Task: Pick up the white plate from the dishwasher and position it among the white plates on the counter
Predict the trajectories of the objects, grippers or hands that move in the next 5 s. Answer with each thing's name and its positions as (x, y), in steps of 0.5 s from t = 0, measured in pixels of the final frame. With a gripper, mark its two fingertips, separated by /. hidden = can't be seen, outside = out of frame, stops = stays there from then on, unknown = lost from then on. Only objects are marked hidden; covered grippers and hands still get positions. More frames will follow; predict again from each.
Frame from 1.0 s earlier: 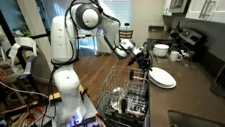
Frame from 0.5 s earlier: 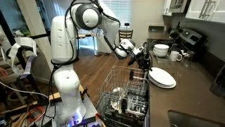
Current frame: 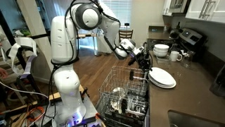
gripper: (152, 71)/(151, 71) (151, 72)/(150, 73) (153, 73)/(151, 74) (155, 72)/(151, 74) (155, 69)/(147, 72) (157, 69)/(150, 74) (157, 70)/(149, 75) (156, 69)/(149, 74) (156, 67)/(148, 73) (155, 66)/(147, 71) (155, 66)/(147, 71)

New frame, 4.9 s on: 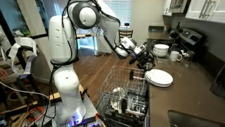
white plate: (159, 77) (159, 77) (159, 77) (159, 77) (159, 77) (159, 77) (160, 77) (161, 77) (162, 77) (164, 78) (165, 78)
stack of white plates: (159, 79) (159, 79) (159, 79) (159, 79) (159, 79) (159, 79) (159, 79) (160, 79) (161, 80) (163, 80) (165, 80)
gripper: (155, 66)/(147, 71) (154, 64)/(146, 69) (150, 62)/(142, 65) (144, 63)/(136, 65) (142, 67)/(134, 67) (142, 71)/(134, 70) (144, 74)/(135, 72) (145, 75)/(137, 73) (147, 76)/(138, 74) (148, 77)/(139, 75) (150, 77)/(140, 76)

